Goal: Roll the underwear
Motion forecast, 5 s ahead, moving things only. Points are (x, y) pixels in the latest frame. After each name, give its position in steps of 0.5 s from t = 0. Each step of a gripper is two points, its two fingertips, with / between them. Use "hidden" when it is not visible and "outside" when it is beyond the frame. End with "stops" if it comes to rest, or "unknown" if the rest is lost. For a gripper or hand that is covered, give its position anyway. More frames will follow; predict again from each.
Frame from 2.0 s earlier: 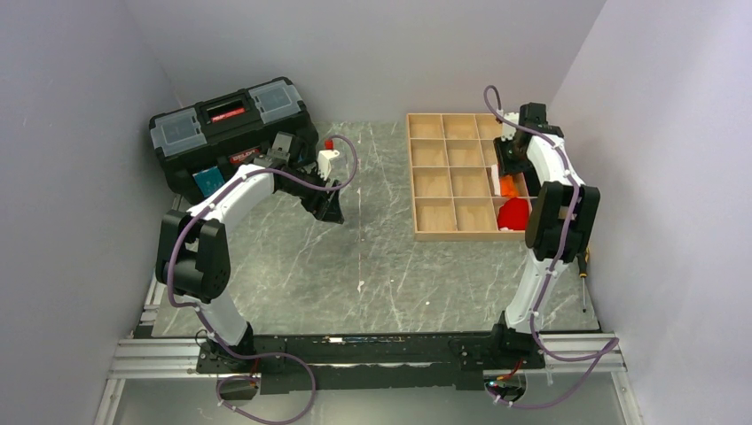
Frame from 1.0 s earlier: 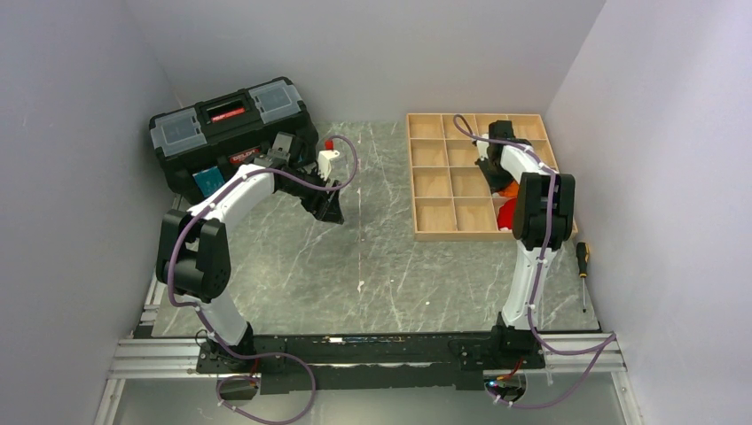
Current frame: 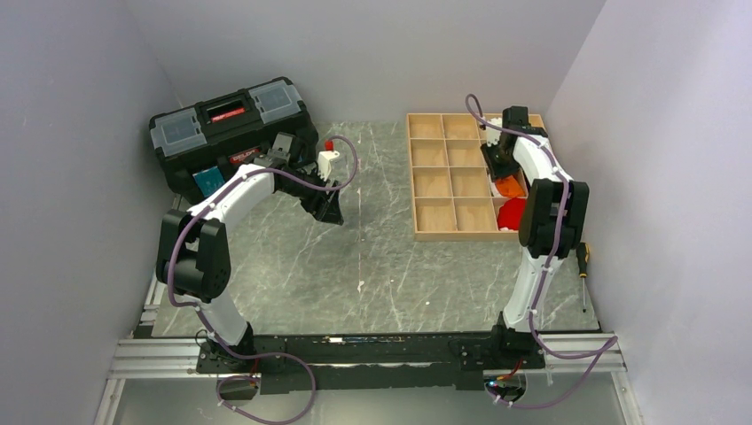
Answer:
robot's right gripper: (493, 181)/(500, 178) (494, 196)/(498, 195) (496, 198)/(500, 196) (487, 182)/(499, 178) (501, 173)/(511, 171) (497, 188)/(515, 184) (500, 186)/(518, 182) (504, 178)/(524, 174) (500, 183)/(519, 180) (498, 191)/(512, 189) (504, 189)/(510, 188)

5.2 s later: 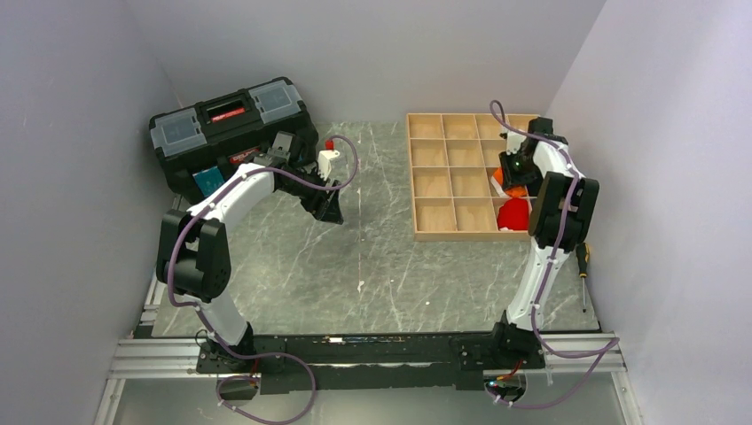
robot's right gripper: (505, 189)/(511, 188) (503, 185)/(509, 182) (513, 184)/(519, 181) (502, 189)/(507, 186) (501, 192)/(512, 188) (497, 192)/(514, 187) (491, 189)/(510, 185) (506, 178)/(524, 175) (506, 191)/(511, 190) (500, 197)/(505, 196) (497, 184)/(514, 182)

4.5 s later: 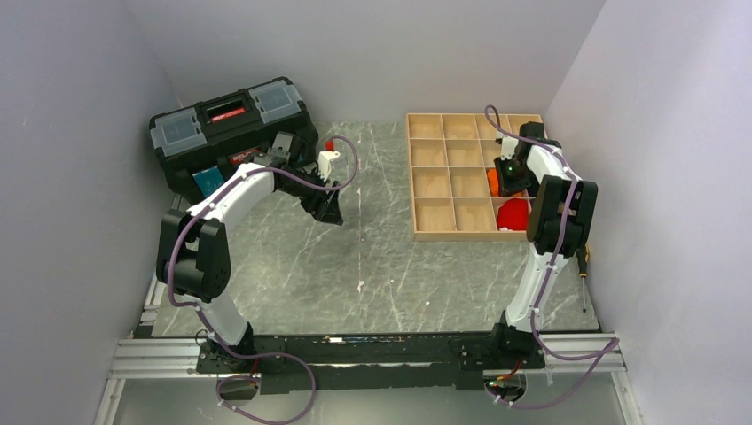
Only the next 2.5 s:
robot's left gripper: (333, 210)/(343, 222) (332, 210)/(343, 222) (303, 188)/(320, 202) (235, 178)/(268, 190) (218, 194)/(254, 203) (216, 194)/(252, 203)
robot's right gripper: (500, 197)/(505, 196) (498, 184)/(514, 182) (504, 174)/(533, 171) (502, 194)/(540, 189) (504, 204)/(543, 201) (503, 205)/(541, 201)

